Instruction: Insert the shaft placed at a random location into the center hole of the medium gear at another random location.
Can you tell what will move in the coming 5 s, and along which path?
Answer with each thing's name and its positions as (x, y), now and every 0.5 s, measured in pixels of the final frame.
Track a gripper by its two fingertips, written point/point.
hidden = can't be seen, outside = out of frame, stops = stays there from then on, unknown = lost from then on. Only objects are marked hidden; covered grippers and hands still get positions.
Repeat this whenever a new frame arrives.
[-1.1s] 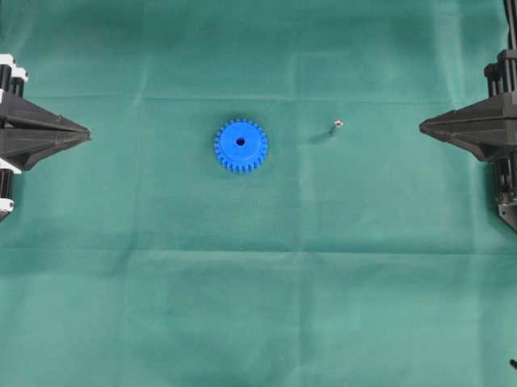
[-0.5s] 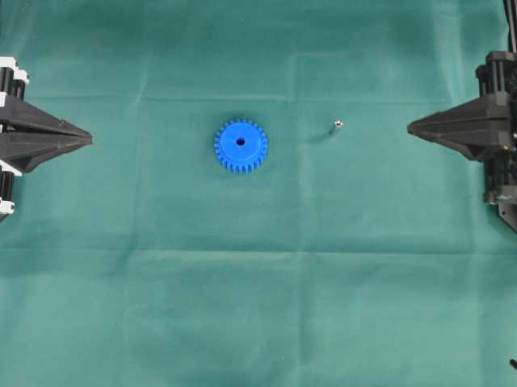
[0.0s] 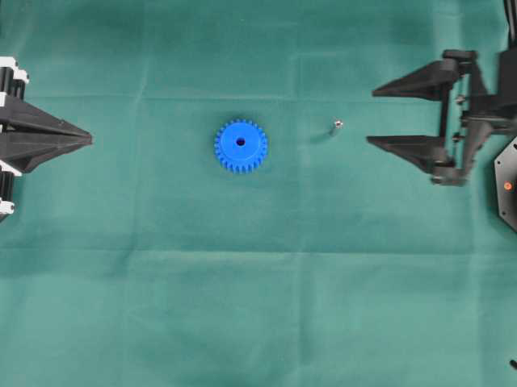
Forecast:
small metal shaft: (336, 128) (336, 128) (336, 128) (336, 128) (334, 128) (333, 121) (332, 114) (297, 118) (253, 125) (241, 128) (241, 135)
right gripper: (372, 94)/(367, 139) (344, 105)/(335, 143) (339, 109)/(330, 144) (337, 119)/(333, 131) (335, 120)/(333, 129) (334, 113)/(331, 122) (333, 105)/(330, 115) (299, 108)/(296, 118) (254, 115)/(252, 126) (240, 119)/(238, 129) (240, 126)/(238, 137)

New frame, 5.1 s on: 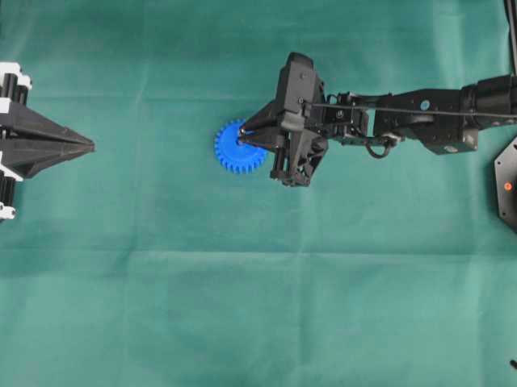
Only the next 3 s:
right gripper: (241, 128)/(238, 139) (240, 130)/(237, 141) (235, 133)/(233, 143) (235, 133)/(232, 145) (237, 130)/(230, 159) (237, 120)/(230, 153) (237, 114)/(229, 150)

